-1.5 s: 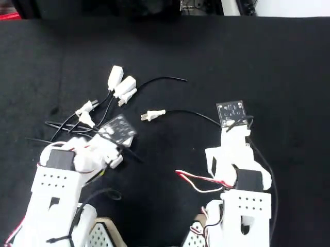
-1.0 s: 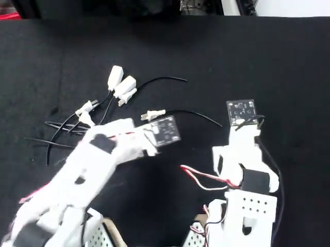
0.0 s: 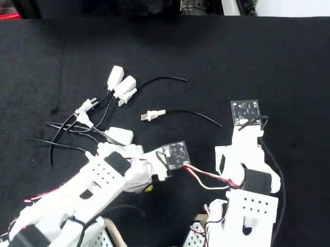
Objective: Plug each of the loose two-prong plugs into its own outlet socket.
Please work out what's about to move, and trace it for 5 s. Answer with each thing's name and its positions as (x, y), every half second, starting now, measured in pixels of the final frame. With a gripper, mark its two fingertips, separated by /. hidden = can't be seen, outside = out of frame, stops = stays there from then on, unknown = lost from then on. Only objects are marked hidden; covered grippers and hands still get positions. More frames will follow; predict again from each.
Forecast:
white two-prong plug with black cord: (84, 119) (84, 119) (84, 119) hidden hidden hidden hidden (207, 155) hidden hidden (187, 149)
left gripper: (141, 161)/(150, 186) (94, 157)/(106, 172) (47, 154)/(63, 158) (51, 159)/(67, 163) (53, 161)/(68, 166) (55, 163)/(71, 168) (58, 164)/(73, 169) (60, 164)/(75, 170) stops
right gripper: (238, 148)/(247, 147) (185, 148)/(194, 143) (132, 148)/(140, 138) (99, 133)/(108, 122) (82, 123)/(89, 116) (101, 128)/(106, 122) (146, 141)/(149, 134) (208, 158)/(208, 151) (173, 146)/(174, 139) (179, 144)/(186, 142) (183, 146)/(190, 147)

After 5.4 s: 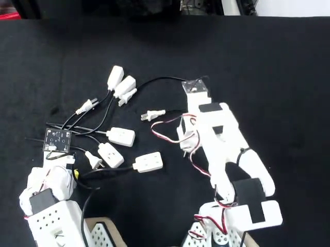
white two-prong plug with black cord: (187, 149) (187, 149) (185, 149) (183, 149) (204, 144) (206, 153) (205, 153) (200, 153) (194, 152) (198, 150) (199, 147)
white two-prong plug with black cord: (154, 115) (154, 115) (154, 115) (154, 115) (154, 115) (154, 115) (153, 114) (153, 112) (152, 108) (152, 105) (152, 105)
right gripper: (184, 146)/(191, 148) (184, 146)/(191, 148) (182, 146)/(189, 148) (179, 147)/(188, 149) (199, 143)/(209, 138) (201, 151)/(210, 146) (199, 153)/(209, 146) (195, 153)/(206, 146) (189, 152)/(200, 147) (193, 149)/(203, 145) (194, 145)/(204, 142)

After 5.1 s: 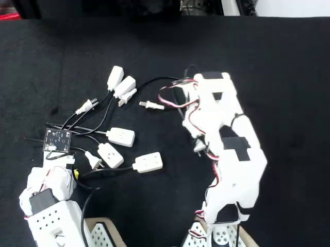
white two-prong plug with black cord: (199, 147) (195, 155) (194, 153) (195, 157) (195, 160) (195, 159) (194, 156) (174, 137) (142, 119) (127, 121) (122, 132)
left gripper: (61, 165)/(76, 171) (61, 165)/(76, 171) (61, 165)/(76, 171) (61, 165)/(76, 171) (61, 165)/(76, 171) (61, 165)/(76, 171) (61, 165)/(76, 171) (68, 162)/(82, 168) (90, 151)/(103, 157) (112, 136)/(123, 143) (101, 127)/(112, 130)
right gripper: (194, 145)/(204, 141) (190, 153)/(201, 148) (197, 149)/(208, 144) (190, 156)/(200, 151) (191, 160)/(199, 155) (191, 158)/(198, 154) (190, 156)/(198, 152) (171, 139)/(178, 135) (138, 121)/(147, 117) (122, 123)/(133, 119) (115, 132)/(126, 127)

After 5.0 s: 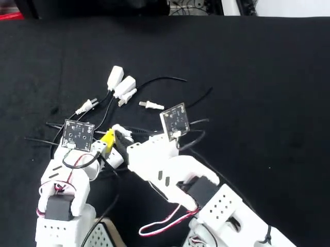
white outlet socket with black cord: hidden (148, 163) (148, 163) (148, 163) (148, 163) (148, 163) (148, 163) (148, 163) (148, 165) (147, 169) (148, 172)
white two-prong plug with black cord: (122, 132) (147, 149) hidden hidden hidden hidden hidden hidden hidden hidden hidden
left gripper: (101, 127)/(112, 130) (85, 163)/(98, 170) (79, 164)/(92, 172) stops
right gripper: (115, 132)/(126, 127) (143, 152)/(151, 146) (147, 159)/(154, 153) (152, 158)/(159, 153) (153, 157)/(160, 152) (153, 158)/(160, 153) (151, 160)/(158, 154) (150, 160)/(157, 155) (150, 162)/(157, 156) (148, 166)/(156, 160) (150, 167)/(159, 160)

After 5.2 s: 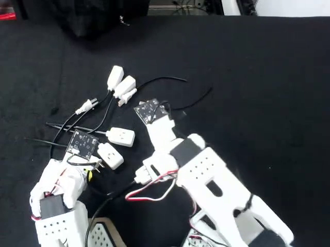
white outlet socket with black cord: (149, 172) (149, 172) hidden hidden hidden hidden (82, 90) (82, 90) (82, 90) hidden (82, 90)
white two-prong plug with black cord: hidden (156, 165) hidden hidden hidden hidden (88, 80) (87, 80) (87, 80) hidden (86, 78)
left gripper: (77, 166)/(91, 173) (118, 164)/(127, 177) (135, 165)/(144, 185) (142, 165)/(152, 183) (139, 161)/(149, 175) (100, 126)/(111, 138) (76, 93)/(88, 104) (73, 85)/(89, 98) (80, 96)/(98, 112) (104, 119)/(116, 139) (116, 129)/(122, 153)
right gripper: (152, 166)/(161, 159) (212, 139)/(225, 135) (238, 131)/(250, 130) (242, 127)/(255, 128) (241, 128)/(253, 128) (234, 129)/(246, 128) (227, 129)/(240, 128) stops

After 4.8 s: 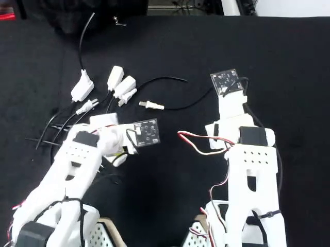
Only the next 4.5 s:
left gripper: (115, 127)/(121, 152) (118, 134)/(123, 154) (120, 141)/(125, 157) (134, 155)/(140, 170) (142, 156)/(153, 175) (139, 158)/(152, 178) (138, 160)/(146, 179) (143, 157)/(150, 172) (144, 159)/(151, 176) (145, 161)/(153, 178)
right gripper: (226, 129)/(239, 127) (226, 129)/(239, 127) (226, 129)/(239, 127) (226, 129)/(239, 127) (233, 131)/(246, 130) (243, 132)/(256, 132) stops

